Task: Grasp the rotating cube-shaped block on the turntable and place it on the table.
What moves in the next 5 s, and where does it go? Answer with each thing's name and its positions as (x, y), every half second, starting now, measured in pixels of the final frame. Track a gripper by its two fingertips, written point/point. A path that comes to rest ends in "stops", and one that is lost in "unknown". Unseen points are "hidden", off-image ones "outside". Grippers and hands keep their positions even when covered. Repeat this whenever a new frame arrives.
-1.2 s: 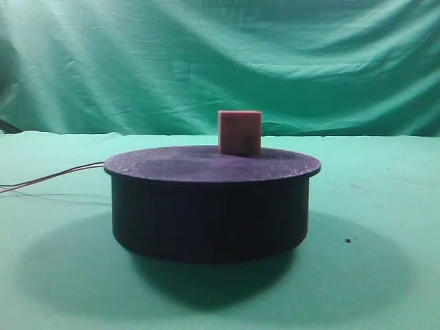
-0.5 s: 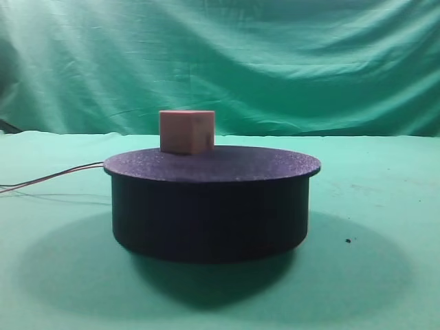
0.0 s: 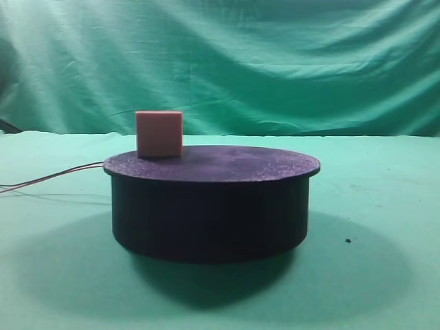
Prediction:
pink cube block: (159, 134) (150, 138) (165, 142) (213, 144) (254, 142) (279, 119) (325, 99) (400, 170) (393, 198) stops
black two-finger gripper: outside outside outside outside (286, 71)/(337, 85) (248, 100)/(322, 114) (309, 109)/(354, 111) (380, 147)/(428, 146) (365, 93)/(421, 98) outside outside

